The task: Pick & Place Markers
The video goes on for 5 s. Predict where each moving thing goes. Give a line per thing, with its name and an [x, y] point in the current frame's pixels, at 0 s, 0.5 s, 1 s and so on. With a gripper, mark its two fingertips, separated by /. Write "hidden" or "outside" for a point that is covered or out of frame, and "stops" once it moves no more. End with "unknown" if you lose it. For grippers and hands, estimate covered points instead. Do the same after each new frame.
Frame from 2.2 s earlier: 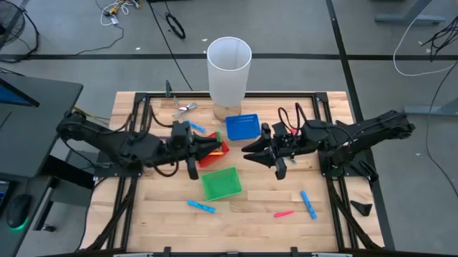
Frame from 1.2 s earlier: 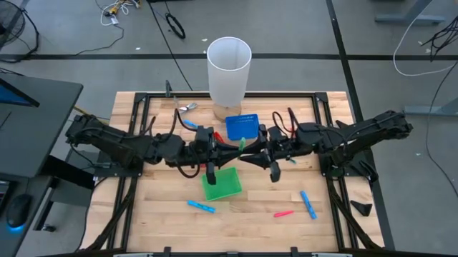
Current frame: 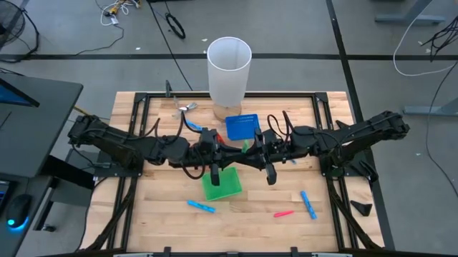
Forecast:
green marker: [245, 150] [248, 153] [257, 157] [266, 160] [275, 162] hidden hidden hidden hidden hidden hidden
robot's left gripper: [245, 154]/[245, 155] [242, 157]/[243, 163] [232, 173]/[233, 178] [222, 184]/[223, 189] stops
robot's right gripper: [235, 158]/[235, 157] [242, 162]/[242, 161] [252, 166]/[252, 165] [266, 166]/[266, 165] [284, 168]/[283, 167] [286, 168]/[286, 167] [265, 142]/[265, 141] [252, 120]/[252, 119] [249, 122]/[249, 121] [250, 126]/[250, 125] [248, 129]/[247, 123]

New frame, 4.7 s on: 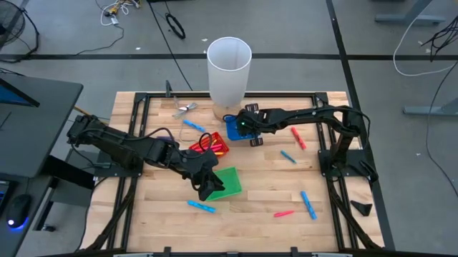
robot's left gripper: [223, 185]/[224, 189] [222, 187]/[224, 191] [217, 189]/[218, 194] [191, 182]/[192, 187] [178, 168]/[178, 175] [174, 144]/[173, 156] [168, 124]/[167, 135] [166, 118]/[165, 129] [165, 122]/[165, 132] [163, 133]/[161, 143] [164, 133]/[163, 142]
robot's right gripper: [248, 126]/[248, 124] [247, 131]/[246, 124] [254, 135]/[253, 128] [259, 153]/[260, 147] [257, 161]/[258, 155] [255, 161]/[255, 154] [255, 161]/[255, 154] [255, 161]/[255, 154] stops

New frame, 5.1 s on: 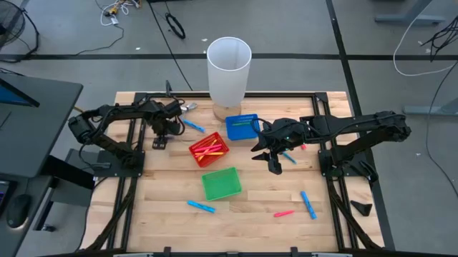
purple marker: [165, 138] [166, 137] [167, 137] [168, 136] hidden [204, 125] [220, 125] [223, 128] [234, 131] [243, 134] [244, 135]
robot's left gripper: [165, 133]/[163, 142] [164, 135]/[163, 144] [165, 140]/[164, 142] [169, 139]/[169, 140] [184, 128]/[184, 129] [202, 129]/[202, 129] [221, 127]/[221, 128] [225, 129]/[225, 130] [242, 135]/[242, 136] [245, 137]/[245, 138] [244, 135]/[244, 141]
robot's right gripper: [252, 159]/[252, 152] [251, 158]/[250, 151] [250, 158]/[250, 151] [250, 156]/[249, 149] [250, 156]/[249, 149] [246, 155]/[246, 147] [242, 149]/[241, 141] [235, 141]/[235, 133] [235, 140]/[234, 132] [235, 140]/[234, 135] [236, 142]/[236, 140]

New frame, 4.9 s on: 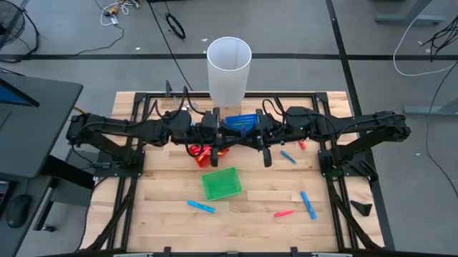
purple marker: [243, 134] [245, 138] [255, 147] [266, 156] [259, 148] hidden hidden hidden hidden hidden hidden
robot's left gripper: [245, 135]/[245, 139] [232, 137]/[233, 144] [224, 142]/[225, 149] [217, 148]/[218, 154] stops
robot's right gripper: [235, 141]/[235, 139] [239, 144]/[239, 143] [254, 159]/[253, 157] [268, 162]/[268, 160] [262, 153]/[262, 152] [249, 132]/[249, 131] [248, 125]/[247, 124] [246, 127]/[246, 126] stops

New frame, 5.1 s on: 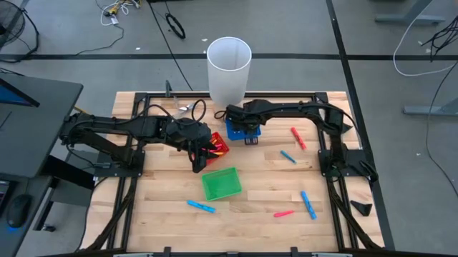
robot's right gripper: [249, 130]/[249, 125] [256, 138]/[256, 133] [259, 151]/[262, 146] [258, 149]/[263, 140] [271, 144]/[277, 135] [288, 150]/[295, 142] [291, 152]/[297, 143] [287, 158]/[293, 150] [287, 162]/[293, 155] [288, 162]/[294, 154] [290, 159]/[293, 156]

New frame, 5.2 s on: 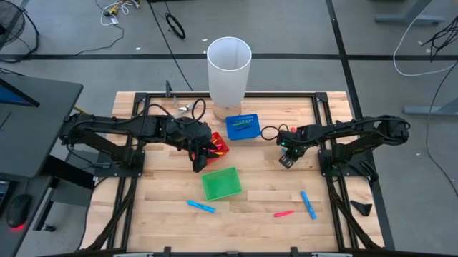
teal marker: [288, 155] [288, 153] [292, 146] [293, 144] [285, 141] hidden hidden [238, 156] stops
robot's right gripper: [291, 159]/[292, 158] [290, 156]/[291, 155] [297, 149]/[298, 148] [299, 147]/[299, 147] [286, 140]/[287, 139] [267, 129]/[267, 128] [252, 123]/[252, 123] [253, 124]/[253, 124] [250, 142]/[247, 137] [244, 148]/[237, 143] [241, 155]/[234, 151]

